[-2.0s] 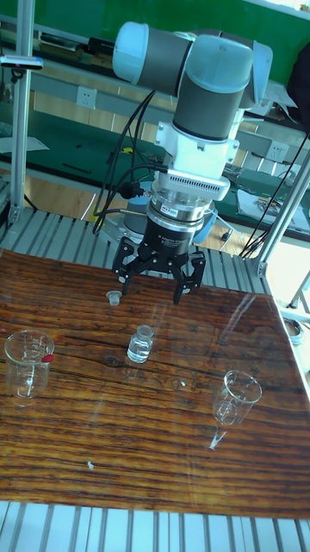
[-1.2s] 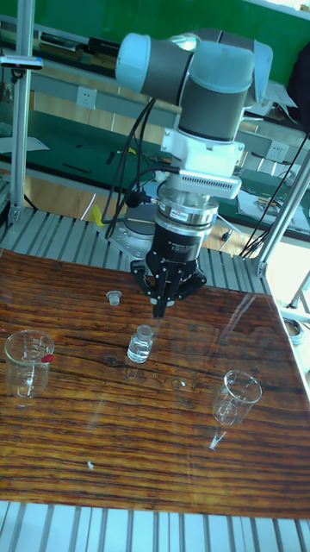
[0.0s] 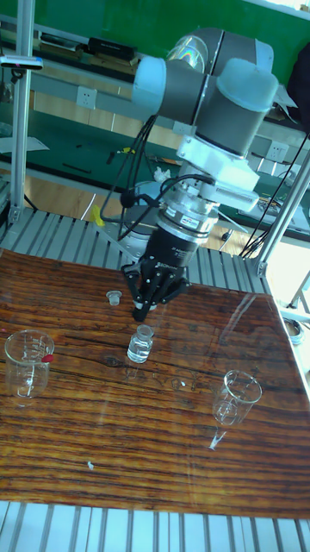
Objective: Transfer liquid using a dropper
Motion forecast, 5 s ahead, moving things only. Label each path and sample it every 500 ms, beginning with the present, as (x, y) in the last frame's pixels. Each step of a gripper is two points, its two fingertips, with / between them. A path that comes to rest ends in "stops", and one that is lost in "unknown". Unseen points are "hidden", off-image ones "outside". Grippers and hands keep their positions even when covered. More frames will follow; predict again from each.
black two-finger gripper: (136, 320)/(140, 321) (118, 319)/(123, 319) (107, 316)/(111, 316) (104, 308)/(108, 307) (101, 299)/(106, 298) (90, 312)/(97, 310) (71, 338)/(85, 334) (53, 364)/(72, 357) (46, 377)/(65, 370) (44, 373)/(63, 366) (43, 368)/(63, 360)

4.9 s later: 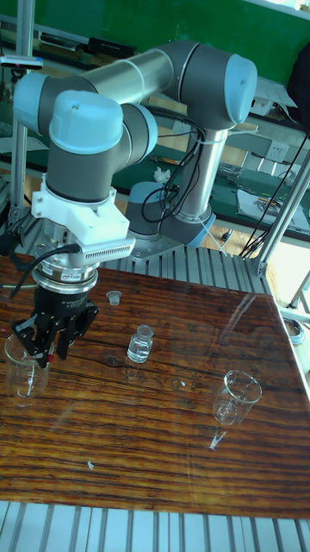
black two-finger gripper: (43, 367)/(62, 359) (44, 369)/(64, 362) (44, 371)/(63, 363) (43, 371)/(62, 364) (43, 371)/(62, 365) (42, 372)/(60, 364) (40, 369)/(58, 362) (43, 362)/(60, 355) (39, 358)/(57, 351) (39, 363)/(57, 356) (39, 369)/(57, 362)

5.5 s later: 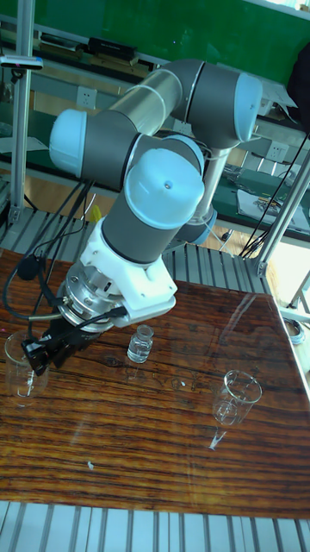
black two-finger gripper: (39, 375)/(58, 368) (42, 371)/(60, 364) (44, 368)/(62, 361) (42, 370)/(60, 363) (41, 369)/(59, 363) (41, 369)/(58, 362) (41, 368)/(58, 362) stops

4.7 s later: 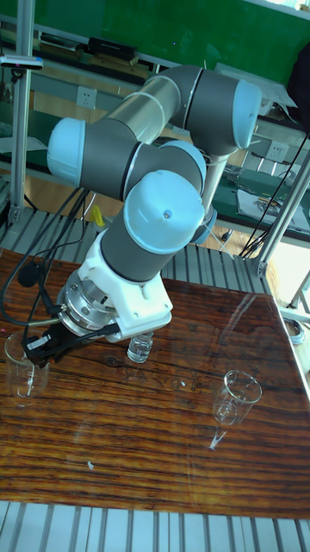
glass dropper with red bulb: (35, 370) (36, 369) (35, 368) (35, 365) (36, 360) (45, 346) (52, 343) (52, 344) (53, 336) (54, 335) (56, 330)
black two-finger gripper: (42, 367)/(56, 362) (43, 367)/(55, 362) (43, 365)/(53, 361) (43, 360)/(50, 357) (45, 353)/(50, 350) (55, 336)/(60, 334) (62, 333)/(68, 331) (64, 332)/(69, 331) (65, 323)/(71, 322) (66, 322)/(72, 321) (70, 317)/(75, 316)

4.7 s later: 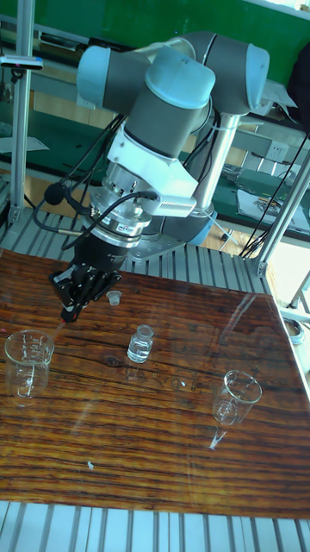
glass dropper with red bulb: (54, 335) (59, 325) (65, 312) (106, 307) (123, 305) (139, 303) (155, 301) (154, 308) (153, 313) (151, 319) (149, 322)
black two-finger gripper: (67, 322)/(72, 321) (73, 312)/(78, 311) (80, 298)/(86, 298) (117, 292)/(123, 291) (133, 290)/(139, 289) (146, 288)/(152, 287) (159, 287)/(165, 285) (157, 293)/(163, 292) (156, 298)/(162, 297) (154, 304)/(160, 303) (153, 308)/(159, 307)

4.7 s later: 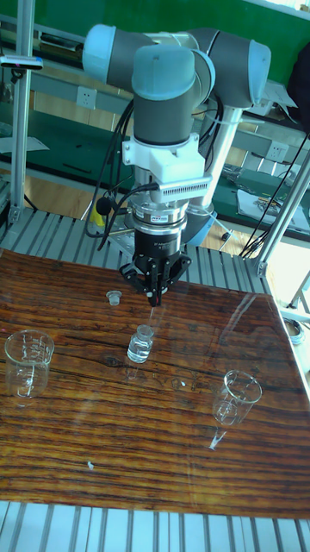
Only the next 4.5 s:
glass dropper with red bulb: (150, 321) (149, 323) (149, 326) (149, 327) (148, 329) (147, 331) (146, 332) (146, 333) (146, 335) (146, 337)
black two-finger gripper: (153, 307)/(159, 305) (153, 309)/(159, 308) (153, 312)/(159, 311) (154, 314)/(159, 313) (152, 316)/(158, 315) (151, 318)/(157, 317) (151, 319)/(156, 318) (150, 321)/(156, 319) (148, 321)/(158, 318) (146, 322)/(161, 317)

